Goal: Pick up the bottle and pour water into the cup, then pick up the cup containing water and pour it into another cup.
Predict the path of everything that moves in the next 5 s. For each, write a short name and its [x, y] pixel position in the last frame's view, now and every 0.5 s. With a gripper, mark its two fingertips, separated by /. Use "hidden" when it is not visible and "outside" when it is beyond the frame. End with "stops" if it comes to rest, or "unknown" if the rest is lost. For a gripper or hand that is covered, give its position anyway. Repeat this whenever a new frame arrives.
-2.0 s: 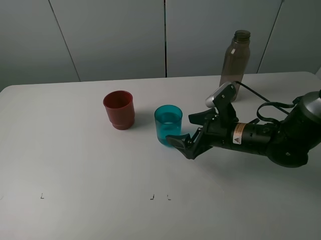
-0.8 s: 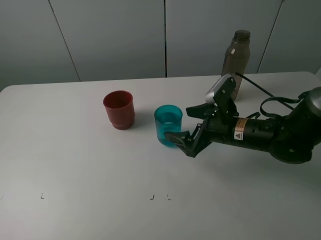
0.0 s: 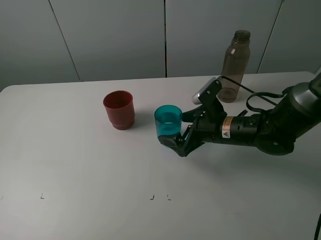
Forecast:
teal translucent cup: [169, 125] [169, 125] [169, 125] [169, 125] [169, 125] [169, 124] [169, 124] [170, 118] [168, 96] [162, 81] [155, 69]
black robot gripper: [159, 139]/[179, 116] [156, 136]/[176, 115] [153, 135]/[173, 114] [152, 133]/[171, 113] [152, 131]/[169, 113] [153, 129]/[168, 115] [154, 129]/[167, 116] [155, 122]/[167, 110] [153, 101]/[166, 89] [147, 87]/[160, 75] [139, 76]/[152, 64]

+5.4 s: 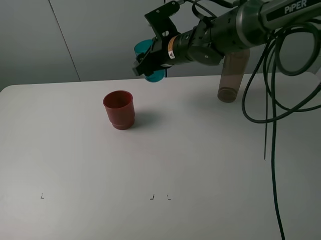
teal translucent cup: [150, 61] [147, 63] [144, 62] [143, 64] [140, 67] [134, 70] [134, 72] [133, 73] [134, 71] stops
black robot gripper: [133, 69]/[146, 56] [132, 74]/[144, 58] [129, 74]/[141, 59] [128, 76]/[141, 60] [126, 80]/[138, 63] [123, 83]/[134, 65] [124, 85]/[133, 65] [125, 86]/[131, 64] [128, 87]/[130, 61] [129, 88]/[130, 59] [131, 88]/[129, 57]

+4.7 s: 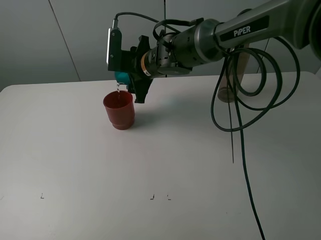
teal translucent cup: [133, 71] [134, 68] [136, 67] [138, 67] [138, 66] [136, 66] [133, 66] [129, 66] [126, 65] [124, 63] [123, 63]
black robot gripper: [130, 89]/[129, 59] [131, 87]/[129, 55] [135, 87]/[130, 55] [138, 87]/[130, 54] [140, 86]/[129, 54] [140, 86]/[126, 54] [138, 85]/[122, 54] [137, 85]/[118, 54] [137, 83]/[114, 55] [137, 80]/[111, 54] [137, 79]/[109, 54]

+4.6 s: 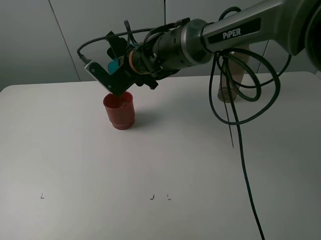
teal translucent cup: [124, 63] [123, 63] [122, 63] [122, 61] [125, 48] [149, 55] [175, 78] [183, 83] [185, 92] [185, 102] [185, 104]
black robot gripper: [137, 79]/[110, 53] [137, 78]/[109, 54] [137, 78]/[107, 54] [128, 81]/[113, 50] [113, 62]/[122, 40] [128, 64]/[145, 49] [157, 84]/[171, 71] [167, 89]/[179, 77] [170, 98]/[182, 86] [171, 108]/[182, 96] [169, 108]/[184, 96]

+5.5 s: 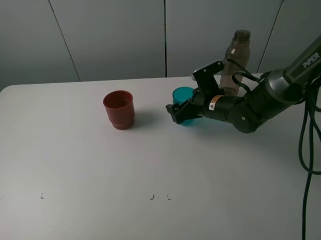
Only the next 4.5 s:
black robot gripper: [167, 107]/[187, 94] [171, 102]/[193, 89] [197, 98]/[220, 83] outside outside outside outside outside outside outside

